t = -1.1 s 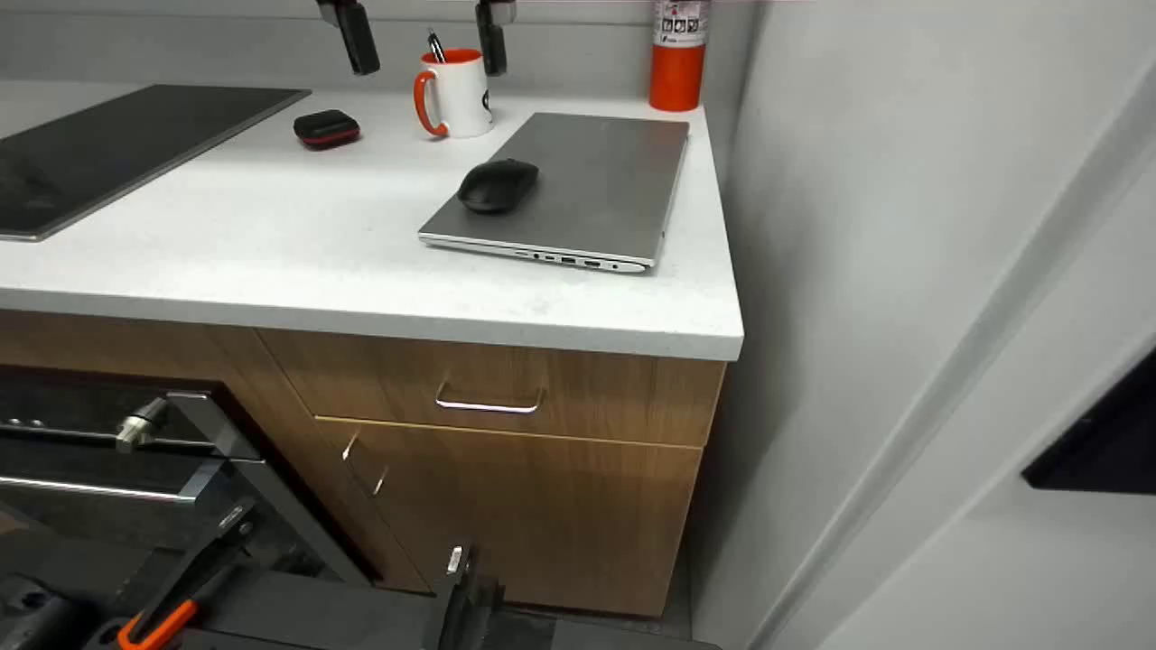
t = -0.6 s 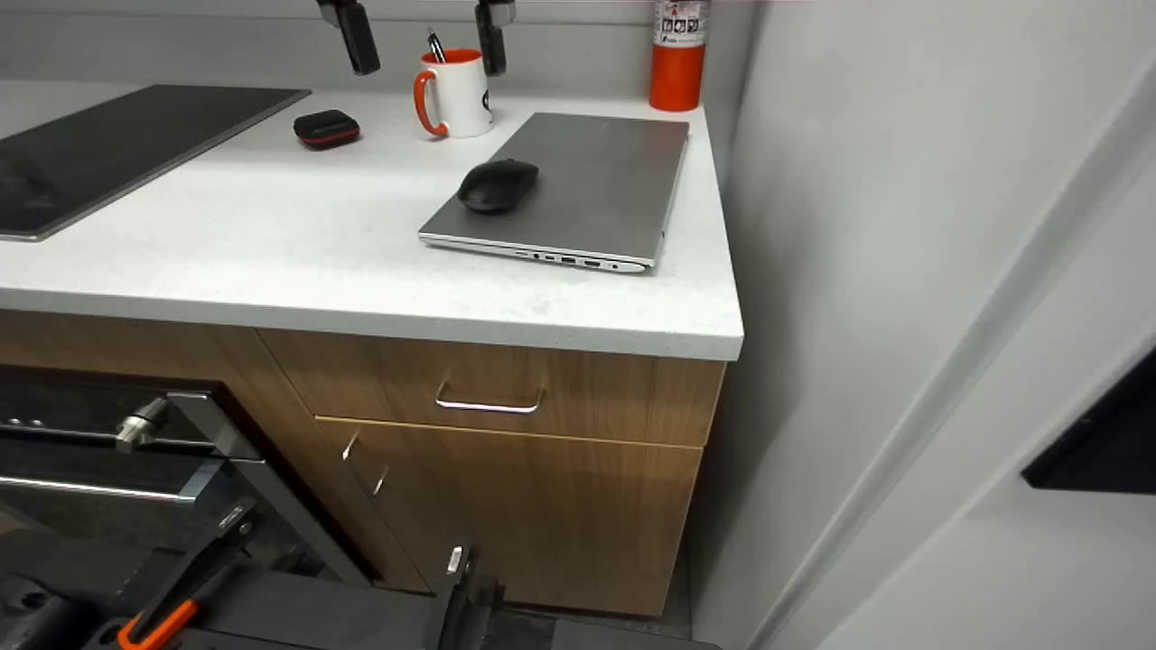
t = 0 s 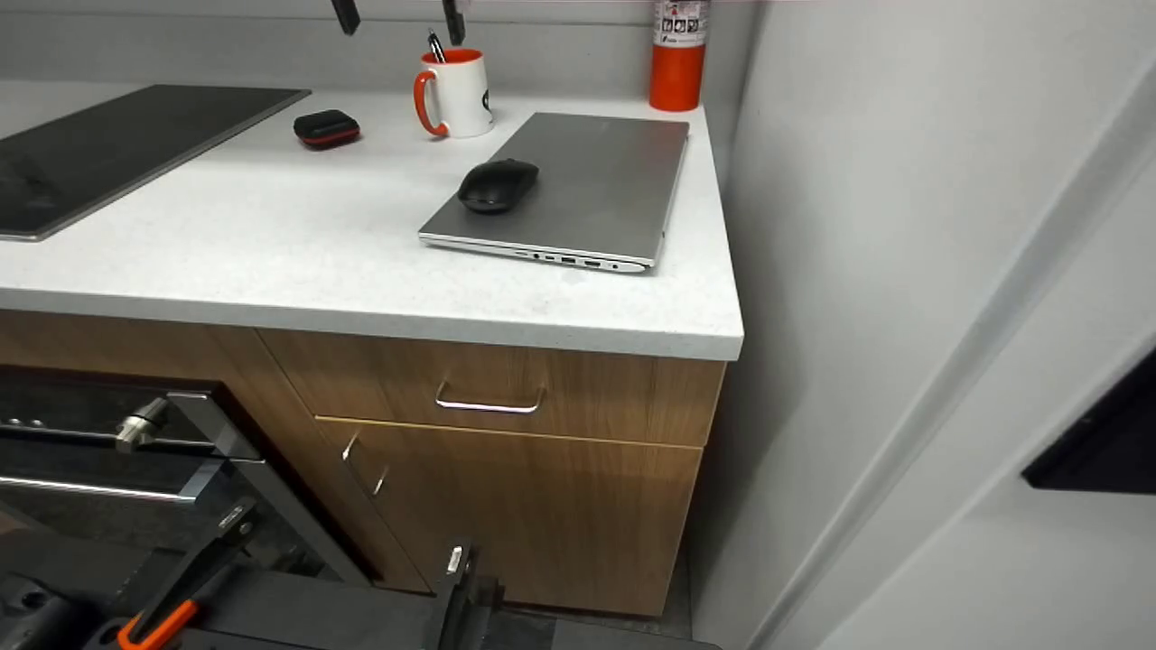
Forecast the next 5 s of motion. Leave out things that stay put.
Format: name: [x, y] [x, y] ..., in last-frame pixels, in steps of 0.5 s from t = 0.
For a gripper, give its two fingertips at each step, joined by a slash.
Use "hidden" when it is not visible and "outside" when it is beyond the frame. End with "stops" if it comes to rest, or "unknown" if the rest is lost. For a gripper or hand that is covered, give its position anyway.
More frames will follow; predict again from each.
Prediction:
gripper: [453, 36]/[355, 27] [439, 38]/[342, 28] [448, 14]/[359, 9] outside outside outside [429, 11]/[357, 10] [440, 21]/[373, 22] [454, 31]/[391, 32] [452, 37]/[424, 38] [449, 37]/[440, 37]

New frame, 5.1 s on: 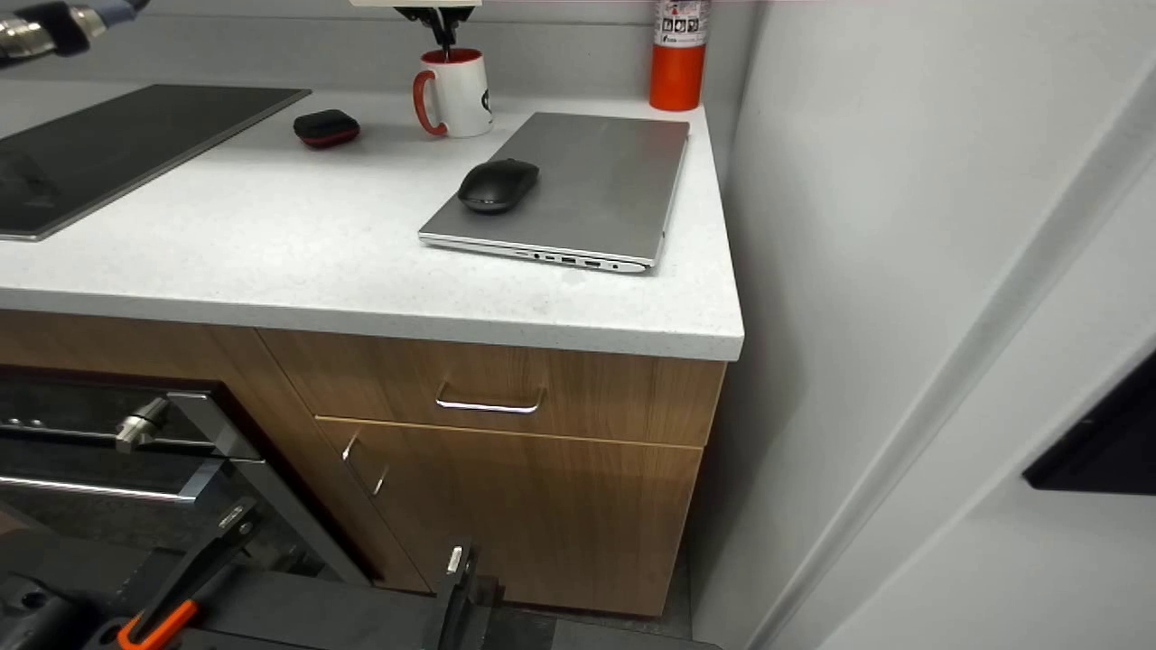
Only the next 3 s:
black pen: [453, 78] [445, 37] [437, 8] [423, 15] [408, 109] [417, 154] [433, 175]
gripper: [449, 36]/[440, 36] outside outside outside [405, 66]/[394, 66] [420, 136]/[410, 135] [442, 145]/[423, 144]

